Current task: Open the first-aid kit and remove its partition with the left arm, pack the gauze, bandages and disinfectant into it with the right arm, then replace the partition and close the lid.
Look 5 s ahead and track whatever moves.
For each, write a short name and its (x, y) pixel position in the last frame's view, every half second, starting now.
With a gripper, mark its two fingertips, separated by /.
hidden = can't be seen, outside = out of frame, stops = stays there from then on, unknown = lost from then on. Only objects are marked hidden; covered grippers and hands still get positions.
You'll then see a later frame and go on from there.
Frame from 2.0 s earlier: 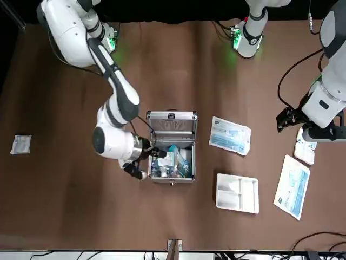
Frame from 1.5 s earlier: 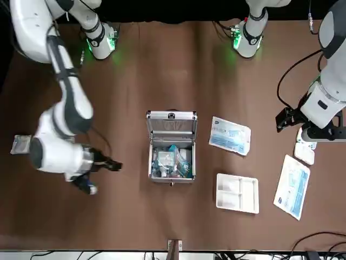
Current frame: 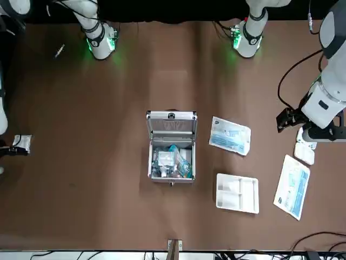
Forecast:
white gauze packet: (21, 144) (21, 144) (20, 144) (22, 146) (27, 153) (45, 155) (83, 150) (123, 152) (157, 151) (174, 150) (178, 155)
left gripper: (28, 154)/(28, 151) (23, 149)/(23, 145) (25, 147)/(25, 145) (28, 149)/(28, 147) (33, 156)/(33, 153) (49, 159)/(49, 156) (86, 156)/(87, 153) (123, 159)/(125, 157) (158, 159)/(160, 157) (175, 159)/(177, 156) (179, 162)/(181, 159)
right gripper: (278, 129)/(280, 132) (277, 129)/(279, 132) (276, 128)/(278, 132) (276, 128)/(277, 131) (275, 128)/(277, 131) (275, 128)/(277, 131) (275, 129)/(277, 132) (276, 131)/(278, 134) (277, 134)/(279, 137) (270, 145)/(272, 148) (257, 164)/(259, 167)

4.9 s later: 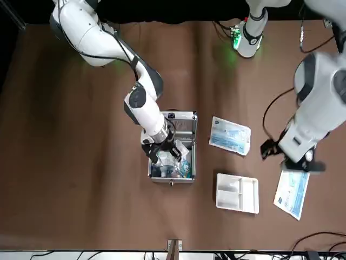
white gauze packet: (178, 152) (178, 162) (177, 161) (178, 161) (178, 161) (178, 161) (178, 161) (178, 161) (178, 161) (178, 161) hidden
white plastic partition tray: (237, 193) (237, 193) (237, 193) (237, 193) (237, 194) (236, 194) (238, 196) (241, 187) (228, 175) (210, 163) (195, 162)
left gripper: (178, 160)/(181, 158) (180, 165)/(182, 163) (176, 171)/(178, 168) (166, 179)/(169, 177) (135, 172)/(137, 169) (96, 162)/(97, 157) (74, 162)/(75, 157) (62, 157)/(64, 153) (55, 157)/(55, 152) (47, 158)/(48, 153) (39, 148)/(41, 144)
right gripper: (262, 156)/(264, 159) (243, 183)/(246, 187) (233, 186)/(239, 189) (233, 187)/(239, 189) (234, 187)/(239, 189) (236, 187)/(239, 189) (238, 189)/(240, 190) (242, 179)/(245, 180) (228, 166)/(231, 167) (210, 153)/(213, 154) (195, 152)/(198, 153)

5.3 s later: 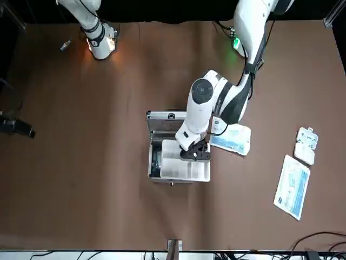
white plastic partition tray: (185, 161) (180, 162) (177, 162) (175, 160) (174, 159) (173, 158) stops
left gripper: (33, 138)/(35, 133) (37, 124)/(40, 119) (40, 119)/(42, 114) (41, 117)/(43, 112) stops
right gripper: (187, 153)/(190, 153) (183, 154)/(186, 155) (180, 154)/(183, 155) (178, 153)/(181, 154) (177, 153)/(180, 153) stops

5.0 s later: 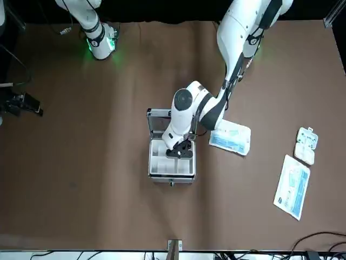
silver first-aid kit lid: (172, 123) (171, 124) (171, 125) (171, 125) (171, 125) (171, 125) (171, 126) (171, 144) (171, 158) stops
right gripper: (175, 152)/(178, 153) (174, 153)/(180, 153) (174, 150)/(181, 151) (176, 136)/(183, 137) (181, 113)/(189, 115) (175, 101)/(182, 102) (171, 114)/(178, 116) (168, 125)/(174, 128) (173, 132)/(178, 135) (195, 132)/(200, 135) (235, 126)/(238, 130)

